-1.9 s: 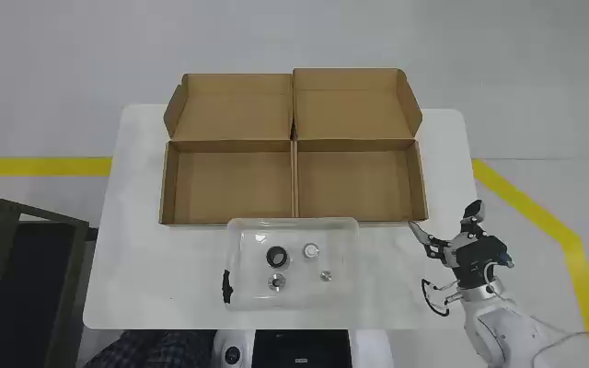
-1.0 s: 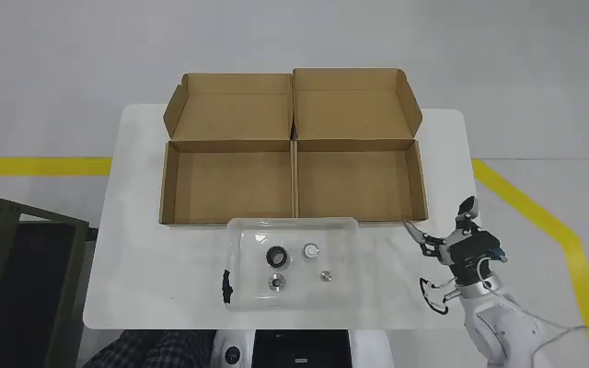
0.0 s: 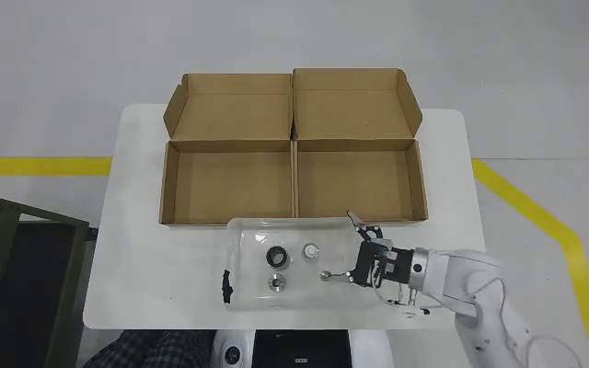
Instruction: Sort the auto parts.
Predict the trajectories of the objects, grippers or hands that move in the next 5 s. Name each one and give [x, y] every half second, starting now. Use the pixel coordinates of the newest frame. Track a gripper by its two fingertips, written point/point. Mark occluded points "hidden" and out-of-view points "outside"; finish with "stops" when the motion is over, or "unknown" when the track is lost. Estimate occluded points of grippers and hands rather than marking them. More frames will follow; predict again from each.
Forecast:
small white bottle: [311, 251] [311, 251] [311, 251] [310, 253] [312, 248] [321, 228] [342, 205] [350, 190] [338, 174] [331, 166] [326, 163]
robot's right gripper: [328, 280]/[344, 214] [309, 293]/[317, 227] [304, 285]/[313, 225] [302, 266]/[306, 242] [296, 268]/[299, 249] [311, 237]/[317, 217] [332, 213]/[340, 193] [338, 197]/[347, 179] [327, 177]/[338, 163] [317, 164]/[327, 152] [315, 161]/[324, 150]

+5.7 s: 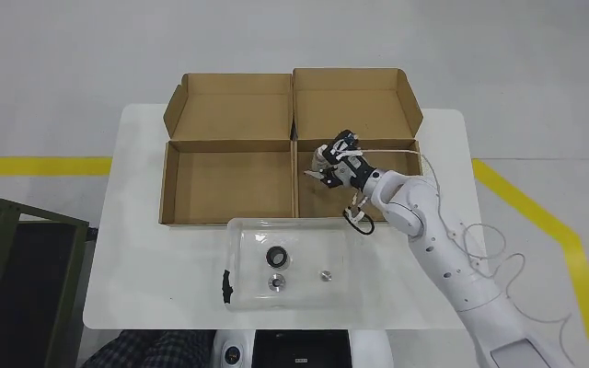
small silver metal part: [326, 276] [326, 276] [326, 276] [326, 276] [326, 276] [326, 276] [326, 276] [324, 276] [317, 273] [312, 260] [315, 247]
robot's right gripper: [303, 175]/[339, 137] [306, 211]/[341, 159] [308, 272]/[330, 208] [317, 295]/[331, 231] [322, 291]/[330, 236] [323, 285]/[327, 249] [324, 287]/[325, 254] [320, 280]/[320, 268] [312, 276]/[312, 268] [304, 262]/[305, 254] [309, 249]/[310, 241]

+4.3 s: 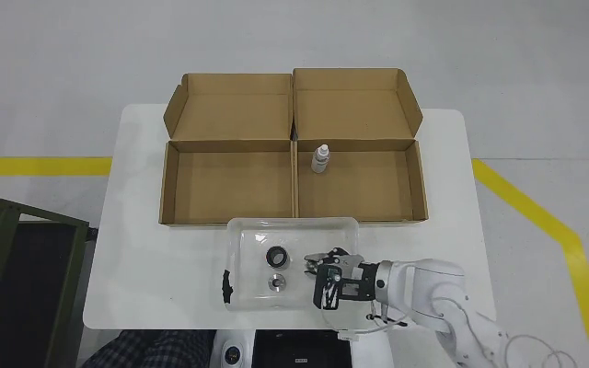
small silver metal part: [311, 266] [314, 252] [314, 238] [312, 224] [310, 211] [312, 202] [316, 194] [320, 186] hidden hidden [342, 213]
robot's right gripper: [305, 269]/[306, 261] [306, 251]/[308, 243] [309, 249]/[310, 241] [303, 249]/[304, 242] [302, 223]/[304, 215] [309, 183]/[311, 177] [313, 182]/[316, 177] [314, 186]/[319, 176] [311, 208]/[335, 158] [303, 248]/[322, 185] [284, 282]/[295, 216]

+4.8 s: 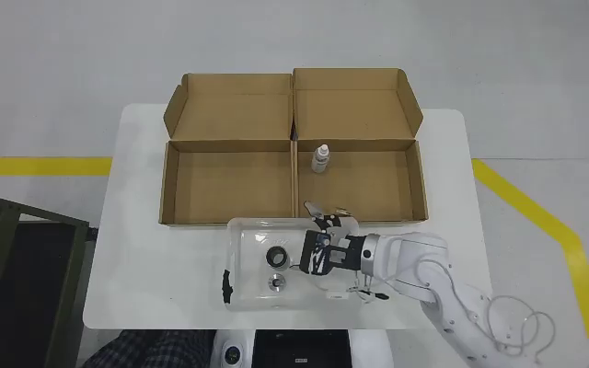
black cylindrical bearing: [277, 257] [277, 257] [277, 257] [276, 256] [273, 255] [271, 254] [275, 245] [283, 237] [282, 227] [278, 216] [275, 205]
robot's right gripper: [291, 271]/[305, 206] [280, 288]/[289, 223] [276, 283]/[282, 231] [276, 272]/[281, 231] [270, 274]/[275, 235] [265, 267]/[268, 241] [266, 261]/[270, 231] [274, 253]/[282, 220] [275, 248]/[284, 215] [275, 248]/[284, 215] [265, 226]/[275, 197]

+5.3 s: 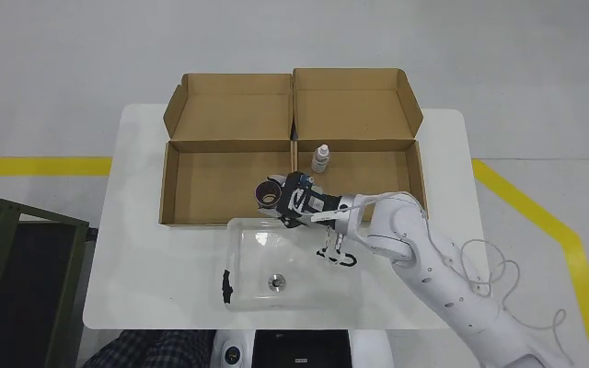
black cylindrical bearing: [269, 194] [260, 168] [259, 160] [261, 162] [263, 163] stops
robot's right gripper: [258, 210]/[269, 182] [253, 182]/[264, 158] [254, 170]/[266, 148] [254, 172]/[265, 152] [250, 186]/[273, 144] [234, 223]/[252, 159] [246, 268]/[258, 198] [261, 290]/[268, 222] [273, 297]/[277, 236] [280, 297]/[283, 244] [271, 296]/[271, 262]

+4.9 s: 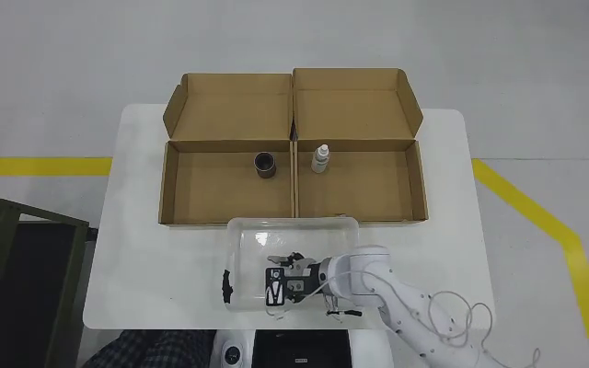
silver cylindrical coupling: hidden hidden [269, 267] [274, 246] [280, 225] [285, 204] [273, 189] [264, 186] [260, 187] hidden hidden
robot's right gripper: [273, 300]/[273, 256] [269, 287]/[268, 270] [261, 276]/[262, 258] [259, 252]/[263, 231] [270, 227]/[276, 206] [275, 212]/[281, 192] [262, 194]/[269, 177] [253, 192]/[258, 177] [256, 195]/[260, 181] [257, 198]/[260, 185] [258, 202]/[261, 188]

